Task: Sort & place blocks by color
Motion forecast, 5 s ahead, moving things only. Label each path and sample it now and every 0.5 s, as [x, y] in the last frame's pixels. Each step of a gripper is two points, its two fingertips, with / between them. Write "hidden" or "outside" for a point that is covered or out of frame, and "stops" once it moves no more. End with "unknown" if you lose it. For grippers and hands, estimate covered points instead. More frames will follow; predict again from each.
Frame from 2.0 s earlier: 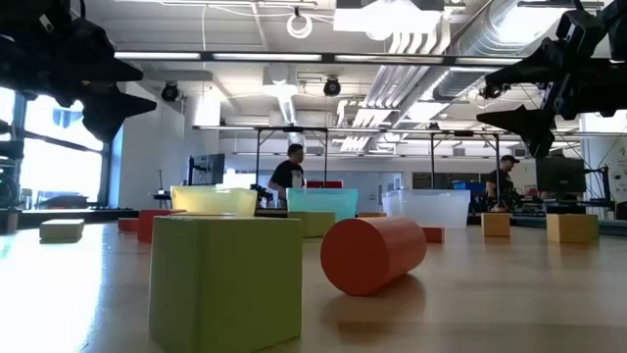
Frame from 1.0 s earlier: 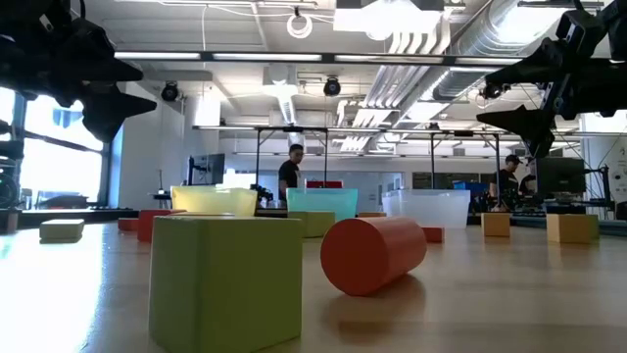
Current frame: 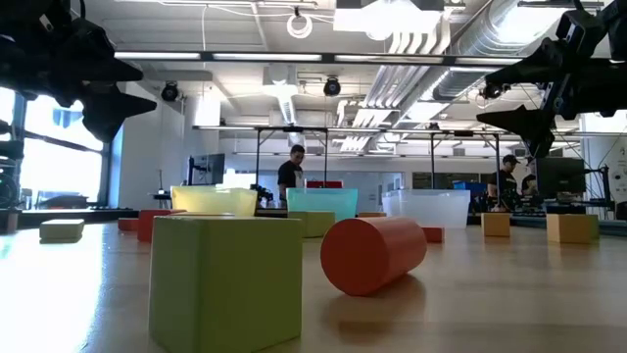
robot's left gripper: [155, 106]/[144, 81] [155, 106]/[144, 81] [156, 106]/[144, 81] [157, 106]/[147, 82] [156, 105]/[146, 80] [172, 46]/[165, 18] [202, 70]/[206, 57] [213, 132]/[216, 126] [202, 185]/[203, 186] [193, 217]/[194, 221] [190, 232]/[191, 234]

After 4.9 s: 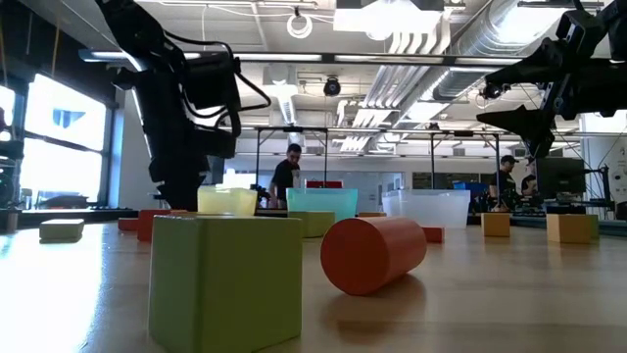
flat orange block: [200, 221] [202, 219] [234, 169] [226, 166] [217, 176] hidden hidden hidden hidden hidden hidden
robot's left gripper: [190, 231]/[192, 235] [207, 221]/[208, 222] [252, 160]/[256, 159] [224, 172]/[230, 172] [219, 178]/[230, 178] [222, 177]/[237, 177] [246, 169]/[259, 164] [251, 146]/[263, 139] stops
robot's right gripper: [483, 85]/[477, 118] [483, 85]/[477, 117] [484, 85]/[477, 117] [483, 84]/[477, 118] [483, 83]/[477, 118] [478, 85]/[476, 120] [476, 81]/[475, 115] [488, 97]/[502, 122] [519, 129]/[537, 141] [534, 174]/[549, 180] [554, 195]/[564, 195]

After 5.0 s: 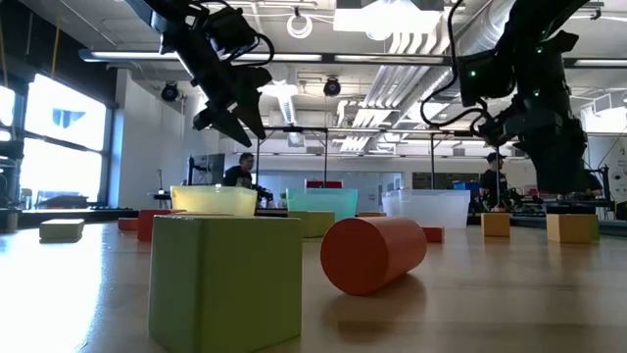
small green block: [584, 227] [584, 227] [584, 227] [587, 222] [547, 198] [459, 160] [425, 159] [423, 178] hidden hidden hidden
robot's left gripper: [252, 146]/[263, 140] [252, 146]/[263, 140] [252, 146]/[263, 140] [252, 146]/[263, 140] [252, 146]/[263, 140] [253, 146]/[264, 139] [244, 152]/[257, 142] [212, 159]/[228, 150] [180, 155]/[204, 147] [161, 166]/[191, 162] [150, 196]/[179, 197]
robot's right gripper: [554, 195]/[564, 195] [569, 214]/[574, 210] [585, 230]/[586, 223] [596, 228]/[597, 225] [557, 202]/[564, 202] [440, 156]/[447, 160] [412, 145]/[417, 146] [417, 191]/[423, 192] [413, 190]/[422, 192] [407, 181]/[419, 184] [383, 138]/[394, 143]

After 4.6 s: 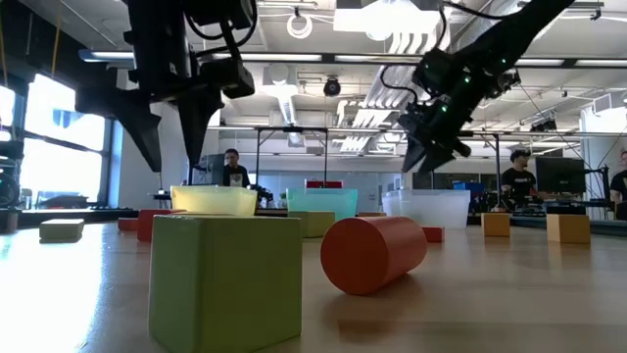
thick red block: [161, 226] [161, 226] [140, 225] [133, 224] [203, 206] [303, 173] [315, 154] [298, 151] [296, 152] [304, 162] [312, 172]
robot's left gripper: [160, 171]/[190, 167] [146, 203]/[175, 205] [145, 213]/[175, 215] [138, 234]/[161, 236] [210, 226]/[212, 226] [318, 171]/[318, 171] [326, 150]/[326, 149] [308, 152]/[308, 152] [305, 156]/[306, 156] [314, 174]/[315, 173] [317, 172]/[320, 171]
robot's right gripper: [402, 171]/[413, 175] [382, 136]/[393, 140] [384, 137]/[395, 140] [384, 137]/[395, 140] [385, 137]/[396, 140] [381, 134]/[392, 137] [380, 133]/[392, 138] [376, 131]/[391, 137] [369, 127]/[386, 137] [377, 126]/[397, 138] [429, 118]/[456, 133]

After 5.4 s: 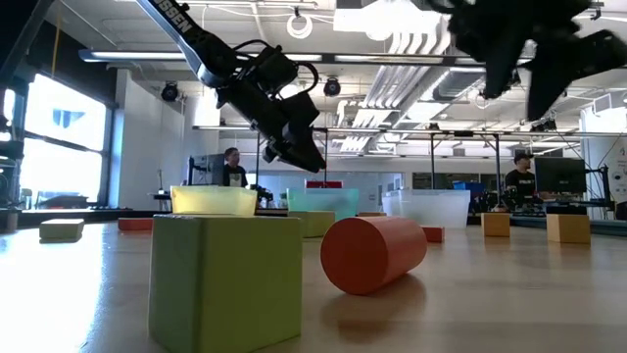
long green block: hidden hidden hidden hidden hidden hidden [514, 206] [403, 160] [380, 156] [411, 166] [422, 183]
robot's left gripper: [319, 171]/[325, 168] [335, 148]/[342, 143] [349, 135]/[356, 127] [342, 123]/[348, 115] [305, 115]/[310, 108] [286, 125]/[289, 122] [284, 127]/[286, 124] [269, 135]/[272, 133] [244, 144]/[247, 141] [215, 149]/[221, 147] [189, 147]/[196, 146]
robot's right gripper: [502, 100]/[533, 119] outside outside outside outside outside [474, 202]/[474, 202] [384, 159]/[384, 159] [371, 157]/[371, 157] [406, 168]/[406, 168] [416, 185]/[417, 185]

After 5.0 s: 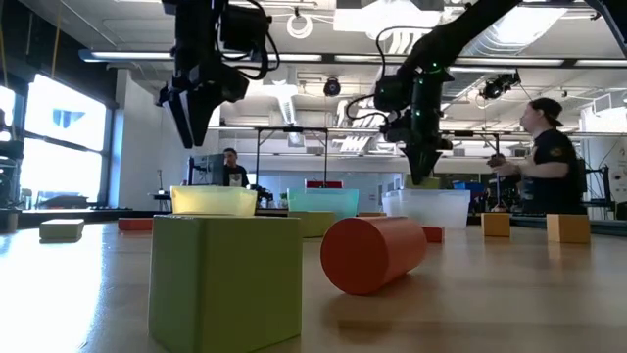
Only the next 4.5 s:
flat red block: [137, 225] [137, 225] [137, 225] [137, 225] [139, 223] [143, 218] [166, 206] [254, 156] [301, 142] [309, 185]
robot's left gripper: [189, 147]/[196, 146] [154, 167]/[164, 167] [146, 186]/[156, 187] [141, 206]/[152, 207] [133, 217]/[144, 218] [134, 227]/[144, 228] [162, 217]/[163, 217] [266, 156]/[267, 155] [309, 145]/[311, 144] [309, 187]/[313, 185]
robot's right gripper: [416, 185]/[417, 185] [412, 185]/[416, 185] [409, 185]/[414, 185] [409, 185]/[414, 185] [408, 185]/[414, 185] [408, 184]/[415, 186] [401, 176]/[407, 178] [377, 147]/[384, 149] [365, 132]/[372, 136] [360, 130]/[368, 134]

